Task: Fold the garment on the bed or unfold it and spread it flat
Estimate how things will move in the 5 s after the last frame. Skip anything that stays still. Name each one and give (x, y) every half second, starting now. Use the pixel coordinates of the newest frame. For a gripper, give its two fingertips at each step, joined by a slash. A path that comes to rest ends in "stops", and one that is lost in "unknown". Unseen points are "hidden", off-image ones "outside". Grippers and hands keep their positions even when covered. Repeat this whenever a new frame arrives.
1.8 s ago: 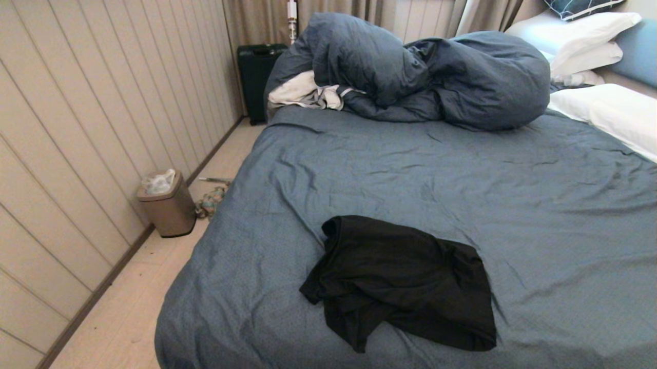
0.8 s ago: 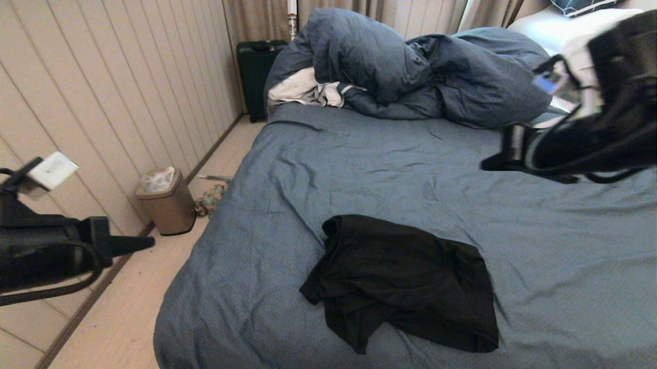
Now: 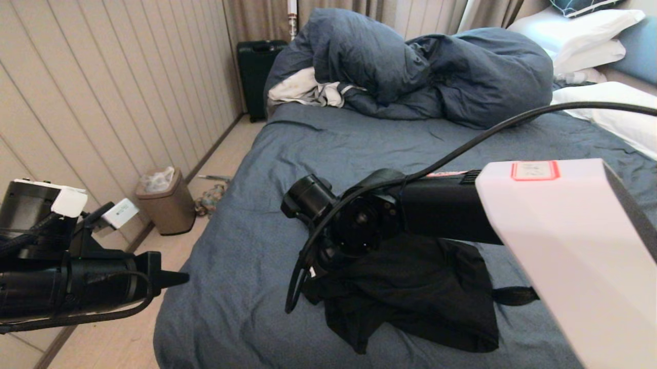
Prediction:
black printed T-shirt: (402, 282) (402, 282) (404, 283) (403, 277) (425, 277) (453, 278) (480, 279) stops
robot's left gripper: (189, 276)/(190, 276) (191, 273)/(192, 272) (191, 274)/(192, 274) (191, 275)/(192, 275) (192, 277)/(193, 276) (196, 281)/(197, 280) (197, 282)/(198, 282) (197, 283)/(198, 282) (207, 284)/(208, 284) (277, 267)/(278, 267) (325, 268)/(354, 270)
robot's right gripper: (318, 264)/(346, 251) (324, 263)/(347, 252) (339, 252)/(341, 251) (383, 199)/(384, 199) (532, 185)/(534, 186) (620, 209)/(623, 210) (646, 233)/(649, 234) (632, 251)/outside outside (600, 219)/(601, 220) (576, 238)/(577, 238)

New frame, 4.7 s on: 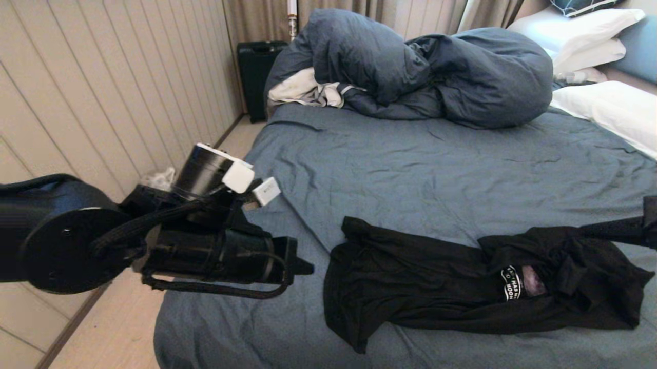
black printed T-shirt: (483, 282) (483, 282) (481, 281) (480, 280) (468, 278) (426, 272) (399, 270) (381, 270) (362, 271) stops
robot's left gripper: (305, 266)/(317, 266) (331, 269)/(368, 275) (330, 266)/(371, 274) (338, 273)/(362, 278) (328, 251)/(330, 251) (272, 242)/(273, 242) (205, 253)/(206, 253) (190, 254)/(206, 255) (163, 254)/(198, 257) (175, 252)/(176, 252) (235, 263)/(236, 262)
robot's right gripper: (584, 230)/(585, 230) (572, 242)/(573, 243) (573, 245)/(574, 246) (572, 247)/(573, 247) (569, 250)/(570, 251) (568, 251)/(569, 252) (568, 251)/(569, 252) (568, 252)/(569, 253) (566, 252)/(567, 252) (551, 260)/(552, 261) (497, 262)/(505, 267)

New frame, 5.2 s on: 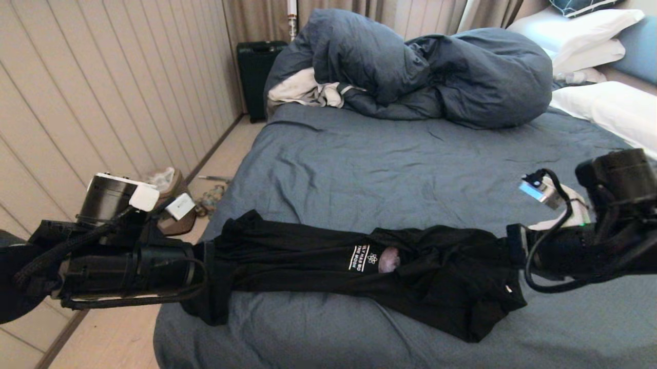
black printed T-shirt: (362, 271) (362, 271) (362, 271) (363, 271) (369, 275) (374, 279) (374, 281) (380, 274) (386, 266) (386, 261) (385, 258)
robot's left gripper: (238, 267)/(239, 267) (239, 276)/(240, 276) (240, 280)/(240, 279) (241, 282)/(242, 282) (242, 283)/(242, 283) (242, 285)/(243, 285) (244, 288)/(245, 288) stops
robot's right gripper: (469, 251)/(488, 258) (437, 248)/(478, 250) (422, 267)/(467, 267) (437, 276)/(461, 275) (462, 277)/(464, 277) (524, 347)/(526, 346) outside (519, 245)/(521, 245) (490, 156)/(492, 156) (471, 138)/(472, 138) (471, 130)/(472, 130)

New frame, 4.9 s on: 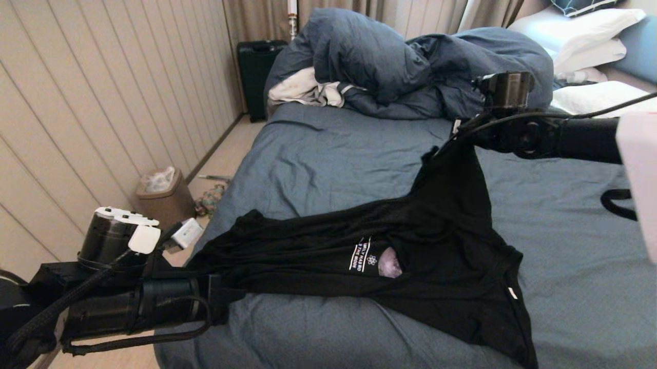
robot's left gripper: (247, 292)/(248, 292) (248, 293)/(249, 293) (248, 294)/(249, 294) (248, 294)/(249, 294) (249, 296)/(250, 296) (249, 297)/(250, 297) (249, 297)/(250, 296) (248, 297)/(249, 297) (245, 285)/(246, 285) (235, 277)/(236, 277) (235, 276)/(236, 276)
robot's right gripper: (473, 128)/(474, 129) (464, 139)/(465, 139) (468, 147)/(482, 146) (475, 142)/(508, 140) (467, 143)/(506, 140) (462, 155)/(502, 157) (464, 161)/(504, 168) (469, 175)/(490, 181) (445, 222)/(447, 222) (404, 236)/(433, 232) (392, 239)/(429, 234)

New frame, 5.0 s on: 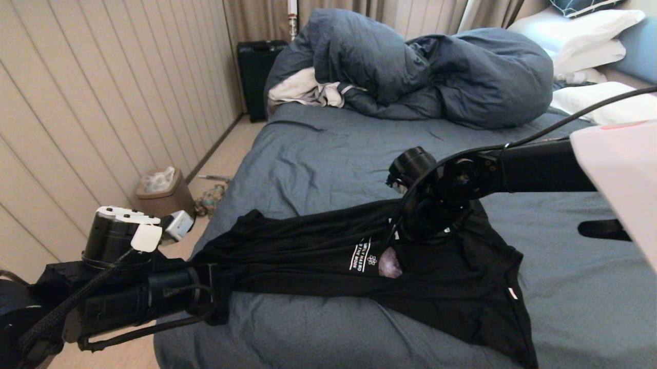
black printed T-shirt: (385, 259) (385, 259) (385, 260) (384, 264) (378, 275) (376, 281) stops
robot's left gripper: (235, 276)/(236, 276) (236, 278)/(237, 278) (236, 278)/(237, 278) (235, 277)/(236, 277) (234, 277)/(235, 276) (234, 277)/(235, 277) (234, 277)/(235, 277) (234, 274)/(235, 274) (248, 264)/(249, 264) (250, 315)/(251, 315) (271, 333)/(272, 333)
robot's right gripper: (392, 239)/(429, 234) (403, 236)/(420, 235) (421, 225)/(422, 224) (480, 254)/(482, 254) (582, 367)/(584, 366) outside outside (506, 262)/(532, 259) (505, 239)/(506, 240) (511, 265)/(512, 266) (514, 271)/(515, 271)

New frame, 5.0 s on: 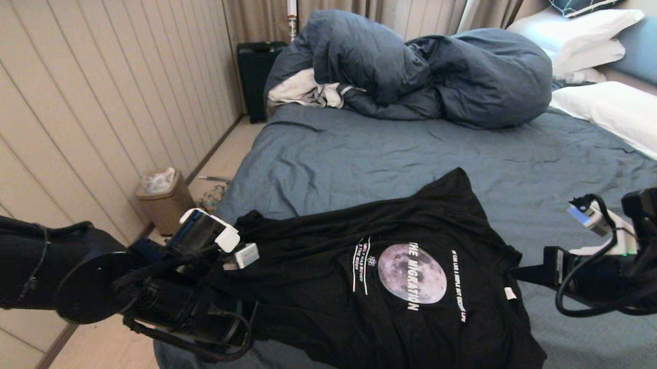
robot's left gripper: (271, 333)/(272, 333) (271, 317)/(272, 317) (267, 330)/(268, 331) (257, 364)/(258, 364) (250, 345)/(251, 346) (241, 247)/(259, 247) (246, 232)/(276, 232) (250, 224)/(274, 224) (262, 219)/(263, 219) (261, 179)/(262, 179) (267, 181)/(268, 181)
robot's right gripper: (514, 271)/(515, 271) (509, 274)/(511, 275) (508, 276)/(509, 276) (508, 274)/(509, 275) (505, 274)/(507, 275) (501, 278)/(502, 279) (499, 281)/(501, 282) (500, 280)/(501, 280) (502, 277)/(503, 278) (503, 276)/(504, 277) (502, 270)/(504, 270)

